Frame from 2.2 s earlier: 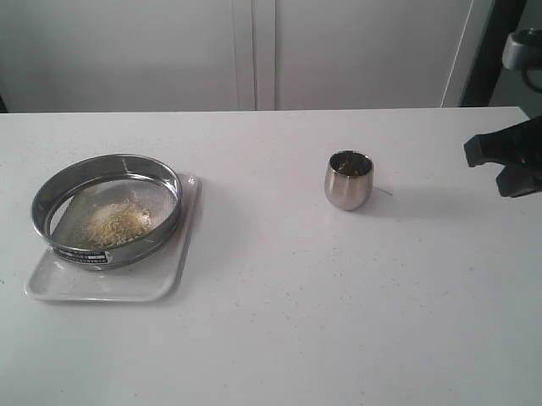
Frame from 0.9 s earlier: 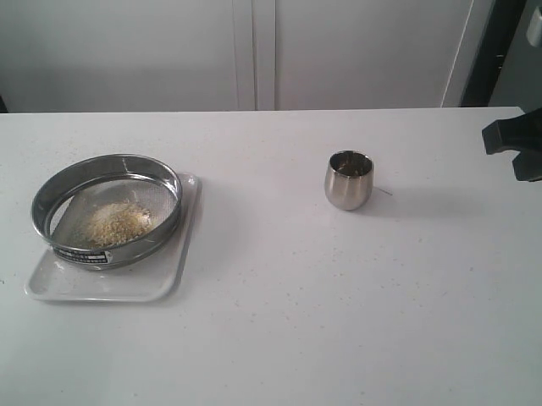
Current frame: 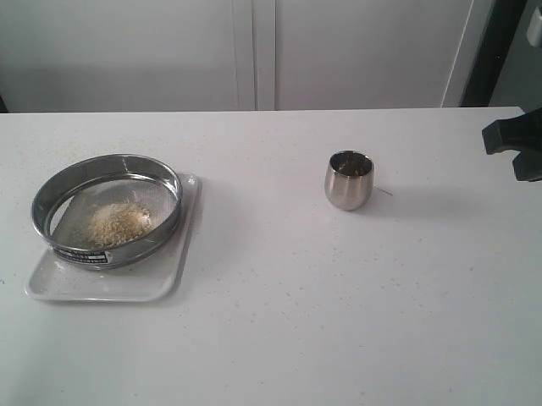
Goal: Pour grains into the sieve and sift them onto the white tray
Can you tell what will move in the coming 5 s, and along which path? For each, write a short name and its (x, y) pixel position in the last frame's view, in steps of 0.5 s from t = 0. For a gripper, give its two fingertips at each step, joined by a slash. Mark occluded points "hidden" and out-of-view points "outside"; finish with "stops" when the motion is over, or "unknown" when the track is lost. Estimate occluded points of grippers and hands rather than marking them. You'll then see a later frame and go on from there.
robot's left gripper: outside outside outside outside outside outside outside outside outside outside/(1, 143) (6, 136)/(9, 136)

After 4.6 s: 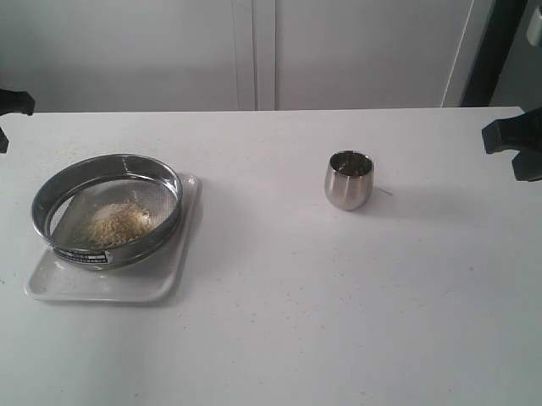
robot's left gripper: (1, 142)/(4, 141) (7, 140)/(10, 140) (40, 157)/(43, 156) (19, 159)/(44, 159) (23, 188)/(47, 188) (33, 196)/(56, 196) (38, 212)/(60, 211) (42, 212)/(59, 212) (46, 212)/(60, 211) (44, 205)/(57, 205) (47, 194)/(54, 194)

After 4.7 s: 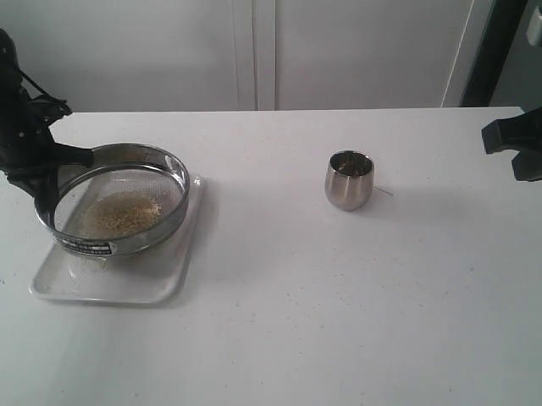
round metal sieve: (113, 200) (109, 208) (105, 215) (108, 210) (107, 208) (111, 204) (117, 198) (111, 199) (105, 194) (100, 184) (116, 193)
robot's left gripper: (50, 199)/(57, 199) (45, 198)/(53, 197) (40, 213)/(48, 212) (44, 209)/(52, 208) (49, 202)/(56, 201) (42, 226)/(50, 225) (50, 208)/(58, 207) (44, 175)/(52, 174) (50, 179)/(58, 177) (38, 182)/(45, 181) (51, 220)/(59, 218)

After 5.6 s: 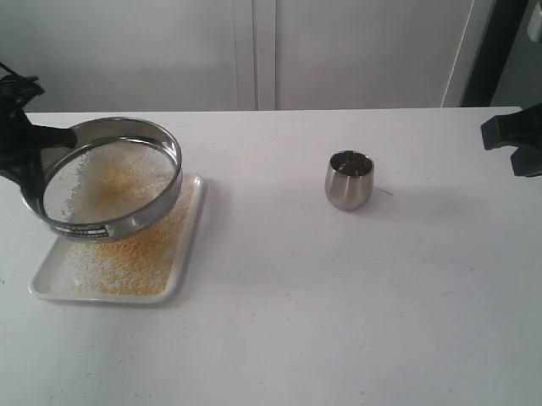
round metal sieve: (102, 179) (107, 180) (104, 190) (107, 193) (110, 195) (109, 203) (108, 213) (113, 201) (115, 193) (113, 195) (110, 200)
robot's left gripper: (39, 186)/(47, 185) (45, 187)/(52, 186) (44, 199)/(52, 197) (45, 201)/(52, 199) (42, 196)/(50, 195) (47, 184)/(55, 183) (45, 185)/(53, 184) (46, 190)/(54, 188) (50, 199)/(57, 197) (50, 199)/(57, 198) (48, 206)/(55, 205)

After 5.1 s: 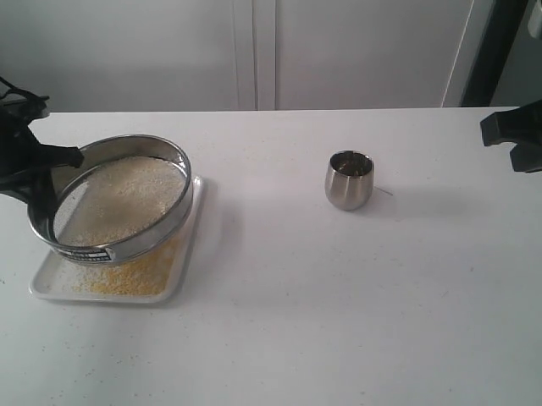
round metal sieve: (110, 200) (105, 175) (110, 186) (115, 197) (141, 213) (185, 232) (228, 250) (260, 256) (292, 262) (302, 269) (303, 271)
robot's left gripper: (47, 206)/(54, 204) (35, 189)/(43, 188) (47, 211)/(54, 210) (52, 209)/(60, 208) (64, 199)/(72, 198) (116, 211)/(123, 211) (166, 218)/(174, 220) (212, 216)/(218, 218) (236, 230)/(243, 232) (242, 240)/(249, 242) (243, 239)/(249, 241)

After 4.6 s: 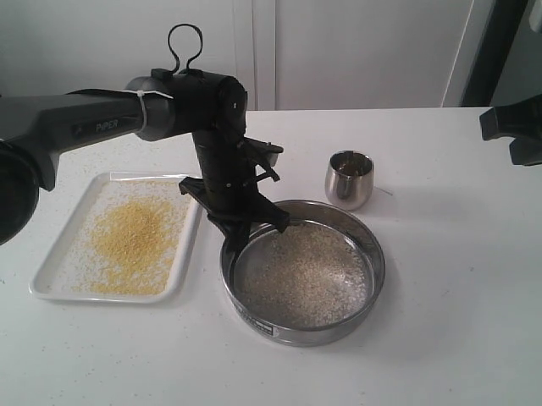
robot's left gripper: (242, 240)/(249, 241) (243, 239)/(249, 241) (248, 238)/(254, 239) (248, 238)/(254, 239) (236, 231)/(276, 239) (233, 230)/(279, 240) (227, 238)/(273, 249) (226, 219)/(273, 229) (223, 186)/(261, 195) (237, 191)/(240, 191) (195, 186)/(198, 187)

